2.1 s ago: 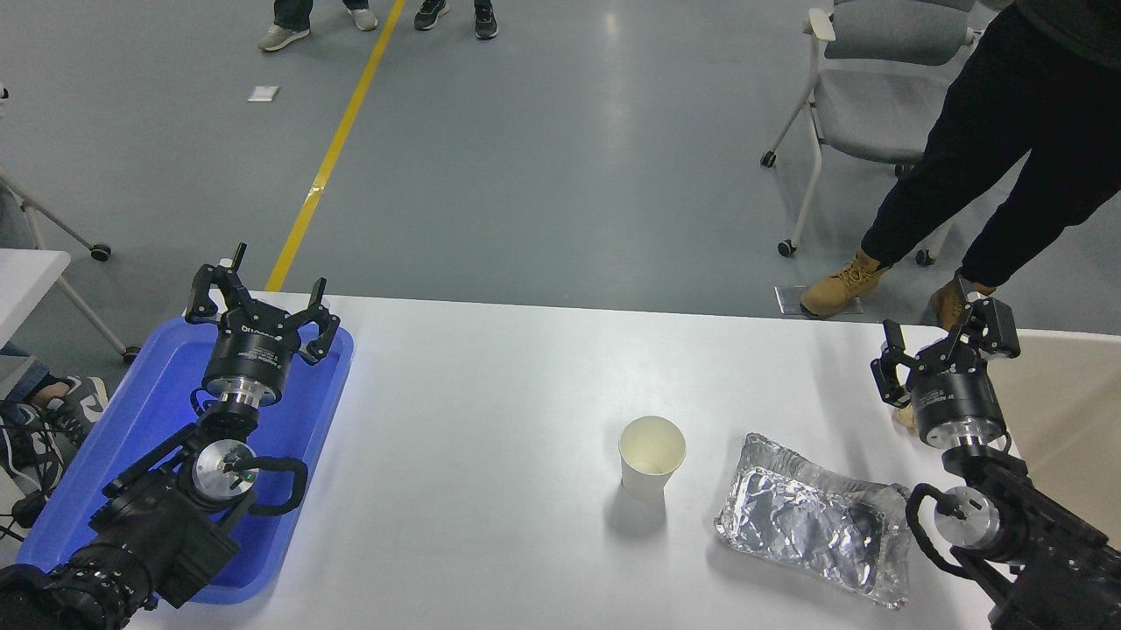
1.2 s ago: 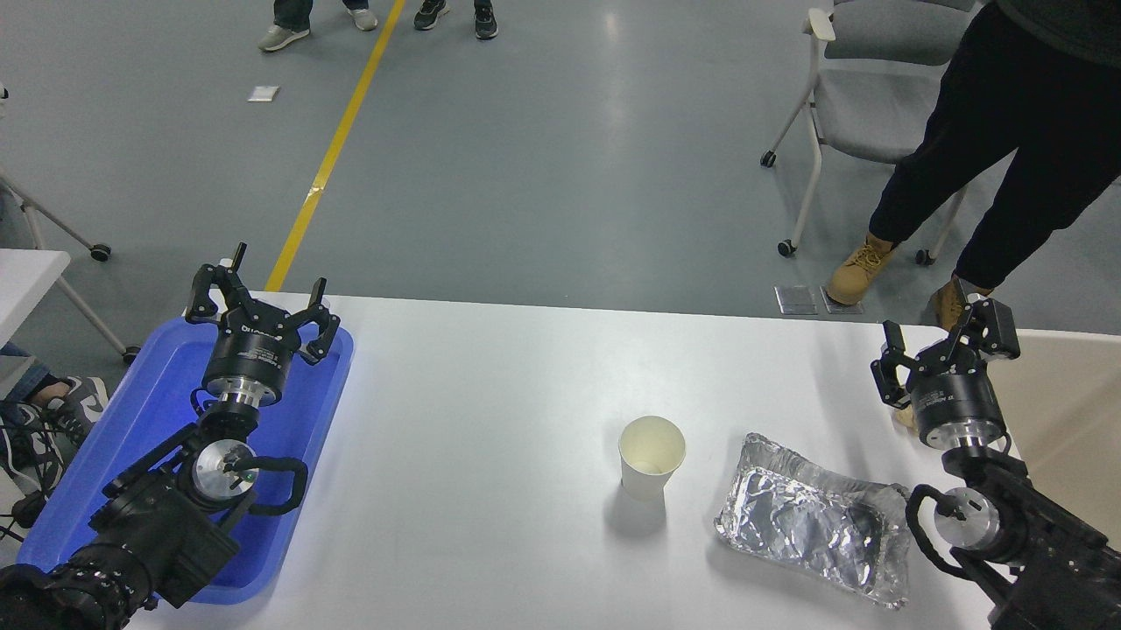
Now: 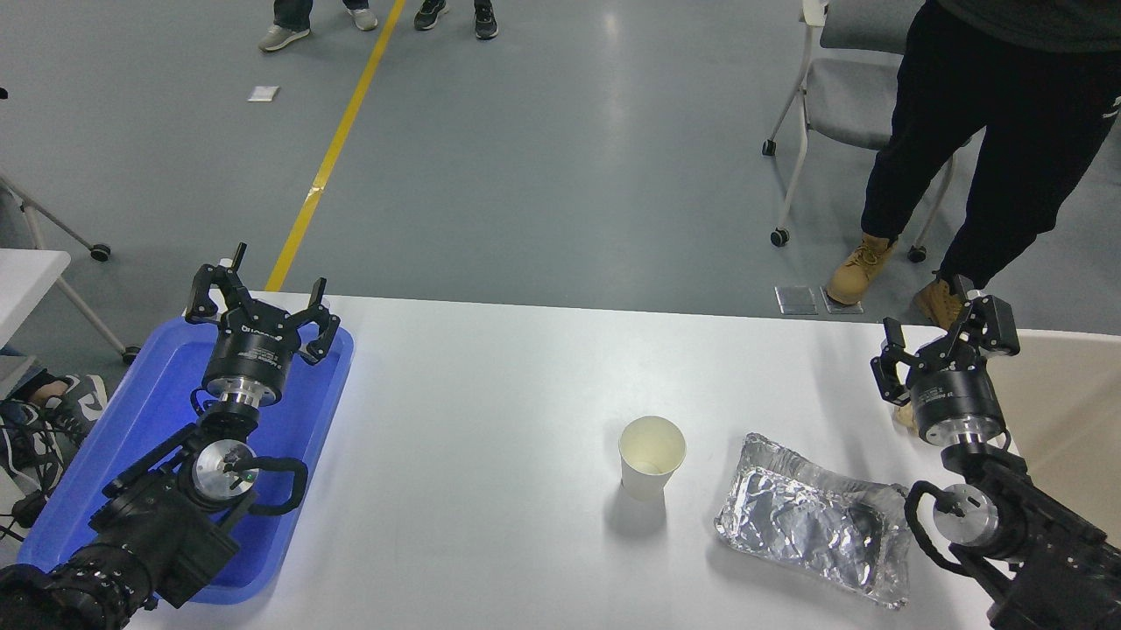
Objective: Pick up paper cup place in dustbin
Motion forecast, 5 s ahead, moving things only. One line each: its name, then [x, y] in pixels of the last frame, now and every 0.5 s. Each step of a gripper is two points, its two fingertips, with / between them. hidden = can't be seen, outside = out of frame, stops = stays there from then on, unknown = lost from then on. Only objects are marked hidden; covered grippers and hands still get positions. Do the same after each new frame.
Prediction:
robot's right gripper: [953, 279]/[889, 318] [954, 276]/[890, 316] [973, 245]/[915, 292] [944, 190]/[926, 249] [908, 224]/[949, 271] [873, 218]/[941, 246] [764, 283]/[839, 291] [684, 349]/[755, 351] [661, 413]/[727, 415] [673, 445]/[737, 453] [673, 459]/[724, 464]

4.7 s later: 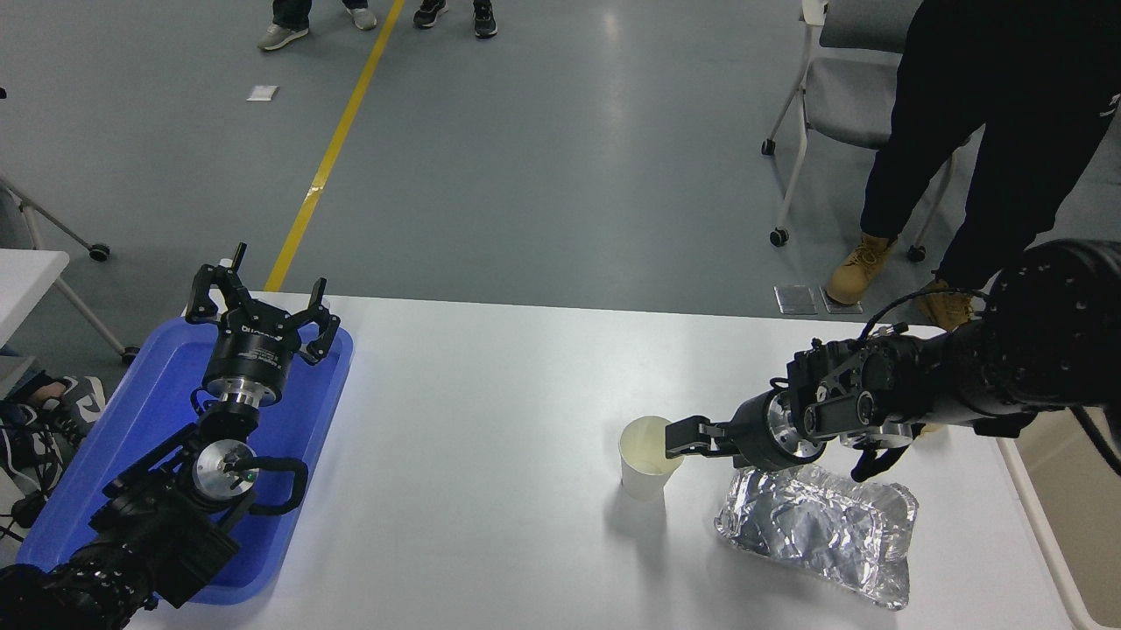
white paper cup: [650, 457] [656, 460] [664, 460] [673, 419] [702, 331] [766, 225] [806, 180] [897, 168] [1019, 194] [1104, 234] hidden
robot's right gripper: [674, 453]/[733, 460] [687, 461]/[707, 462] [697, 463]/[697, 463] [695, 438]/[695, 438] [732, 328]/[732, 328] [802, 226]/[802, 226] [849, 179]/[849, 179] [915, 168]/[915, 168] [1090, 197]/[1090, 197] outside outside

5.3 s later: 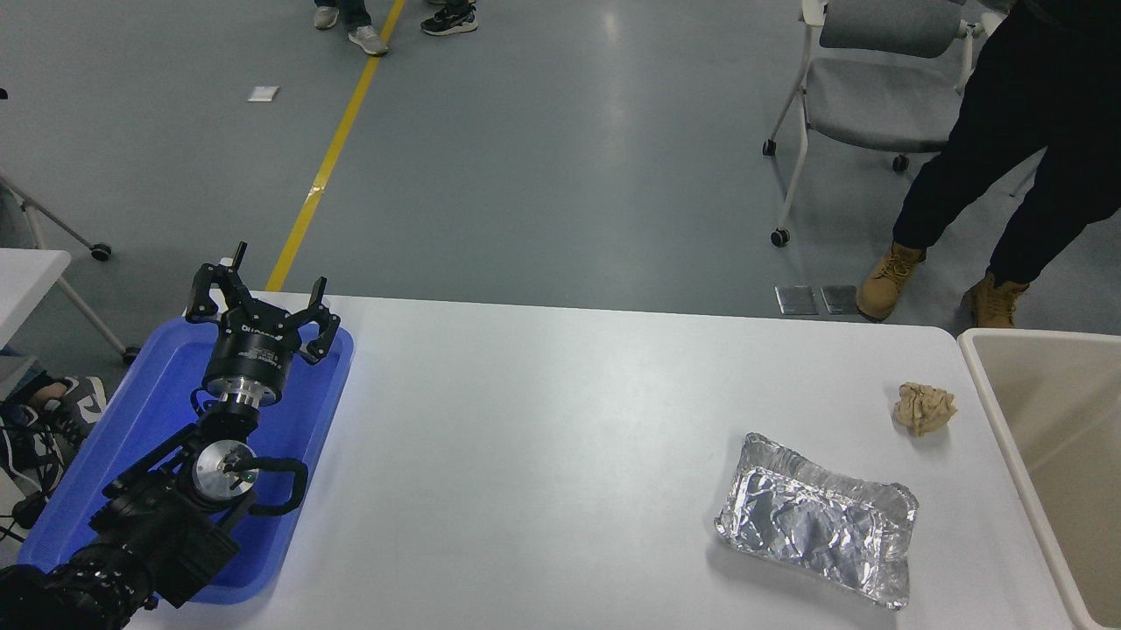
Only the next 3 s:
robot's right gripper: outside outside outside outside outside [977, 173]/[1049, 203] [865, 237]/[947, 253]

